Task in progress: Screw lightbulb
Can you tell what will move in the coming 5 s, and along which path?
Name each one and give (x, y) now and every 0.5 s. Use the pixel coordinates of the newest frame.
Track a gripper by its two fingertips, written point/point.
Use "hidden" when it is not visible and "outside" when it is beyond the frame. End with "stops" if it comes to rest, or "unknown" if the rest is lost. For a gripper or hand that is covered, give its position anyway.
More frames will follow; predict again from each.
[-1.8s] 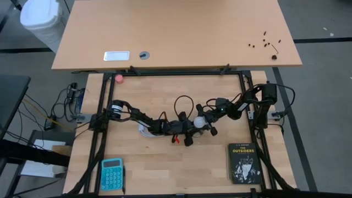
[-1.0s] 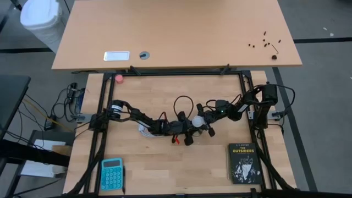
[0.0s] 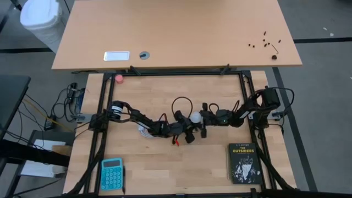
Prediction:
robot's right gripper: (189, 123)/(189, 117) (187, 121)/(189, 116) (187, 127)/(189, 116) (193, 129)/(194, 117) (195, 132)/(195, 121) (202, 129)/(203, 118) (195, 130)/(195, 120) (202, 126)/(203, 118) (198, 129)/(196, 118) (197, 133)/(194, 122) (205, 136)/(202, 126)

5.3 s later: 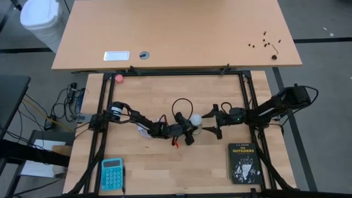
white lightbulb: (196, 120) (195, 121) (196, 122) (196, 120) (197, 123) (195, 119) (196, 120) (196, 122) (196, 122) (197, 125) (199, 128)
white round lamp socket: (195, 128) (194, 128) (195, 130) (195, 128) (196, 131) (195, 128) (195, 128) (195, 130) (195, 130) (196, 132) (196, 135)
robot's left gripper: (194, 122)/(197, 128) (194, 123)/(197, 128) (194, 123)/(197, 129) (194, 122)/(197, 127) (195, 124)/(197, 130) (193, 122)/(196, 127) (194, 123)/(197, 129) (194, 124)/(197, 129) (194, 124)/(197, 130) (195, 126)/(198, 132) (197, 131)/(198, 137)
robot's right gripper: (202, 128)/(201, 117) (198, 129)/(197, 119) (198, 133)/(197, 123) (202, 130)/(202, 120) (197, 132)/(195, 121) (205, 141)/(202, 130) (197, 128)/(196, 118) (200, 134)/(198, 123) (200, 129)/(199, 118) (196, 131)/(194, 121) (197, 137)/(191, 127)

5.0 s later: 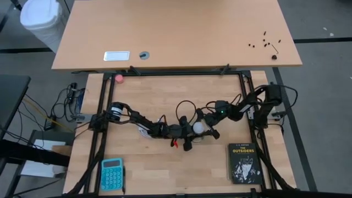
white lightbulb: (199, 128) (197, 126) (196, 125) (195, 124) (193, 120) (195, 121) (196, 125) (197, 128) (197, 127) (196, 123) (196, 124)
white round lamp socket: (196, 135) (195, 134) (194, 133) (194, 131) (192, 129) (193, 130) (194, 133) (195, 135) (195, 135) (194, 131) (194, 132)
robot's left gripper: (197, 131)/(198, 137) (198, 134)/(199, 140) (197, 130)/(198, 136) (193, 124)/(196, 129) (192, 121)/(195, 126) (193, 123)/(196, 128) (196, 129)/(198, 135) (196, 131)/(198, 137) (196, 130)/(198, 136) (193, 124)/(196, 129) (192, 122)/(196, 128)
robot's right gripper: (197, 137)/(191, 127) (198, 138)/(192, 131) (196, 135)/(193, 129) (191, 129)/(190, 123) (187, 121)/(189, 116) (189, 128)/(191, 119) (192, 133)/(189, 122) (192, 134)/(189, 125) (192, 134)/(189, 125) (189, 127)/(190, 118) (185, 127)/(187, 118)

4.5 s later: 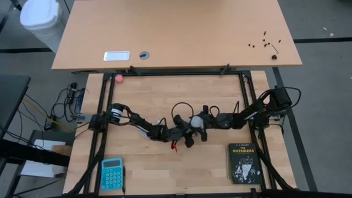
white lightbulb: (196, 123) (196, 124) (197, 125) (197, 126) (197, 125) (196, 125) (196, 125) (196, 127) (198, 131) (198, 131) (196, 128)
robot's left gripper: (193, 124)/(196, 129) (192, 122)/(196, 128) (195, 127)/(197, 132) (194, 127)/(197, 133) (194, 126)/(197, 131) (194, 127)/(197, 133) (194, 126)/(197, 131) (195, 129)/(198, 134) (197, 133)/(199, 139) (197, 133)/(199, 139) (195, 130)/(198, 135)
robot's right gripper: (189, 127)/(190, 118) (185, 127)/(187, 118) (192, 137)/(189, 125) (200, 136)/(196, 125) (202, 134)/(199, 124) (198, 134)/(195, 125) (204, 132)/(202, 124) (200, 133)/(198, 124) (196, 140)/(191, 130) (195, 138)/(192, 131) (194, 135)/(191, 130)

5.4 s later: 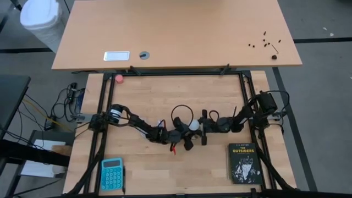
white lightbulb: (194, 125) (194, 125) (195, 125) (197, 129) (197, 132) (197, 131) (196, 130) (194, 126) (195, 127) (197, 130) (197, 133)
white round lamp socket: (192, 133) (192, 133) (193, 133) (194, 137) (195, 139) (195, 138) (194, 138) (192, 134) (193, 135) (194, 137) (195, 140)
robot's left gripper: (193, 125)/(196, 131) (193, 124)/(196, 129) (193, 125)/(196, 131) (195, 131)/(197, 137) (196, 134)/(198, 140) (196, 134)/(198, 140) (195, 131)/(197, 137) (193, 126)/(196, 131) (193, 127)/(196, 132) (195, 131)/(197, 137) (195, 133)/(197, 140)
robot's right gripper: (188, 131)/(189, 125) (187, 125)/(190, 120) (188, 133)/(189, 123) (195, 140)/(192, 129) (194, 142)/(188, 132) (193, 140)/(189, 134) (190, 138)/(188, 132) (187, 128)/(189, 122) (186, 133)/(188, 125) (194, 142)/(191, 130) (194, 144)/(188, 134)

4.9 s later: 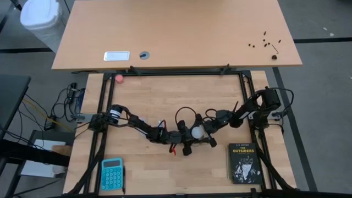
white lightbulb: (197, 133) (197, 133) (196, 130) (195, 127) (193, 126) (195, 129) (197, 134) (197, 134) (195, 131) stops
robot's left gripper: (195, 133)/(197, 139) (195, 134)/(197, 140) (195, 132)/(197, 138) (193, 127)/(196, 132) (192, 127)/(195, 132) (193, 129)/(196, 134) (195, 136)/(197, 142) (195, 136)/(197, 142) (195, 134)/(197, 140) (194, 130)/(197, 135) (193, 129)/(196, 135)
robot's right gripper: (194, 144)/(188, 133) (192, 142)/(188, 134) (190, 138)/(187, 131) (188, 129)/(190, 122) (185, 128)/(188, 121) (190, 137)/(190, 127) (194, 143)/(190, 132) (193, 140)/(191, 134) (191, 136)/(191, 130) (188, 130)/(191, 125) (187, 136)/(189, 127)

